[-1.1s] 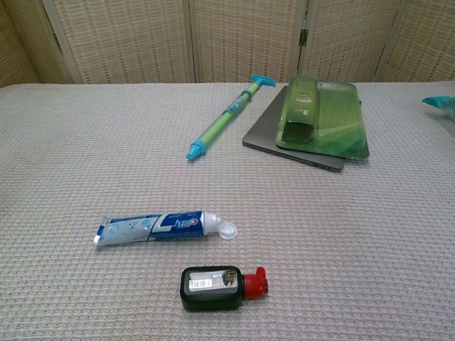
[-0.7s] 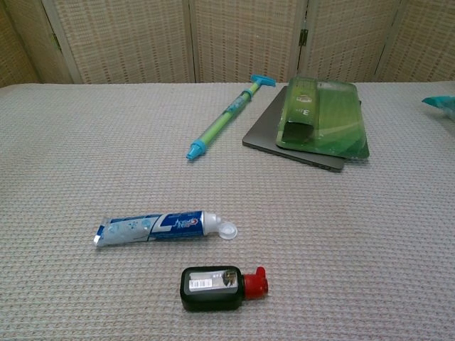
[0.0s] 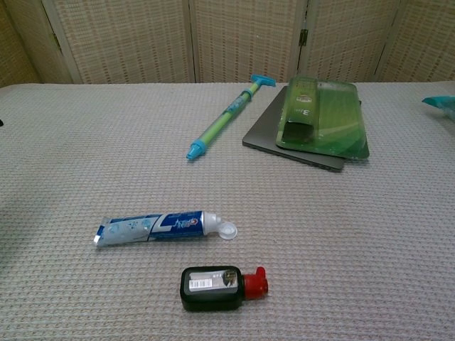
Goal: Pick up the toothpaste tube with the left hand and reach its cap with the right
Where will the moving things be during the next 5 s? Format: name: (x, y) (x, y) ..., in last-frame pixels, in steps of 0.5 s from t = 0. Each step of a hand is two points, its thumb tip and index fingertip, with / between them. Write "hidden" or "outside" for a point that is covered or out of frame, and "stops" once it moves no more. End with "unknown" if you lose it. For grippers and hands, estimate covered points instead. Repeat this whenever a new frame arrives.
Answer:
blue and white toothpaste tube: (164, 227) (164, 227) (164, 227) (163, 224) (162, 219) (164, 198) (173, 151) (198, 103) (205, 96) (197, 110) (189, 105)
left robot hand: (0, 195)/(3, 124) (83, 225)/(123, 161) (119, 238)/(157, 185) (130, 240)/(155, 202) (131, 231)/(143, 208) (134, 211)/(143, 191) (138, 173)/(144, 152) (155, 134)/(162, 106) (160, 129)/(168, 97) (155, 140)/(163, 111) (148, 136)/(154, 107)
right robot hand: outside outside outside outside outside outside outside (353, 113)/(308, 4) (301, 98)/(276, 0) (279, 79)/(259, 0) (261, 46)/(247, 0)

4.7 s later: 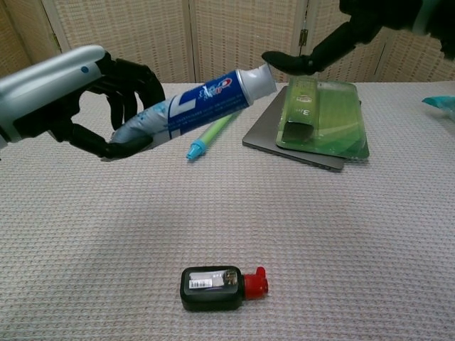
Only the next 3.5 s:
blue and white toothpaste tube: (195, 112) (183, 100) (190, 95) (187, 91) (183, 93) (177, 101) (146, 137) (110, 175)
left robot hand: (152, 139)/(160, 111) (144, 133)/(149, 103) (150, 128)/(155, 97) (148, 124)/(153, 93) (143, 124)/(149, 94) (138, 129)/(144, 100) (115, 156)/(121, 133) (86, 186)/(94, 168)
right robot hand: (262, 55)/(245, 0) (261, 38)/(249, 0) (213, 17)/(210, 0) (175, 12)/(177, 0) (155, 31)/(155, 0) (171, 19)/(173, 0) (261, 3)/(262, 0) (352, 20)/(342, 3)

